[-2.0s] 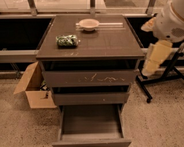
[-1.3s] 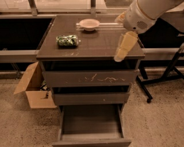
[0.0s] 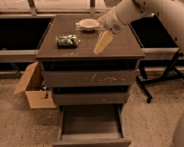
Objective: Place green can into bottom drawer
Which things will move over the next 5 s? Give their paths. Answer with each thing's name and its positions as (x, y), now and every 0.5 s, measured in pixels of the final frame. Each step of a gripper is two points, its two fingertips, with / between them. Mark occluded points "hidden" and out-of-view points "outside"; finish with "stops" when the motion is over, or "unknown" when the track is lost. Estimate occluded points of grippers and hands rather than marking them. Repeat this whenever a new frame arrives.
robot gripper: (96, 53)/(97, 21) (89, 50)/(89, 20) (85, 50)/(85, 21) (78, 51)/(77, 23) (72, 51)/(72, 24) (68, 51)/(68, 27) (65, 49)/(65, 32) (62, 47)/(63, 36) (62, 45)/(62, 34) (63, 44)/(61, 32) (65, 47)/(63, 34)

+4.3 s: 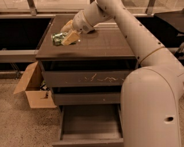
green can: (64, 39) (65, 41) (68, 44) (71, 56) (72, 73) (75, 87) (78, 91) (85, 99) (90, 107) (91, 110) (94, 113)
robot gripper: (62, 44)/(61, 31) (64, 45)/(62, 33) (67, 49)/(65, 36) (69, 62)/(67, 48) (70, 79)/(70, 65) (72, 93)/(73, 79) (75, 96)/(76, 83) (83, 105)/(83, 92) (88, 112)/(88, 99) (89, 115)/(89, 103) (92, 118)/(93, 106)

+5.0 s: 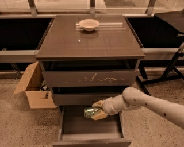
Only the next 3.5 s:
green can: (94, 113) (99, 115) (104, 116) (103, 118) (101, 121) (100, 122) (100, 124) (99, 128)
robot gripper: (92, 118)/(93, 106) (97, 120)/(98, 108) (103, 121)/(103, 110) (101, 123)/(101, 113) (100, 125)/(99, 115) (99, 127)/(99, 117) (99, 129)/(99, 119) (99, 131)/(99, 117)

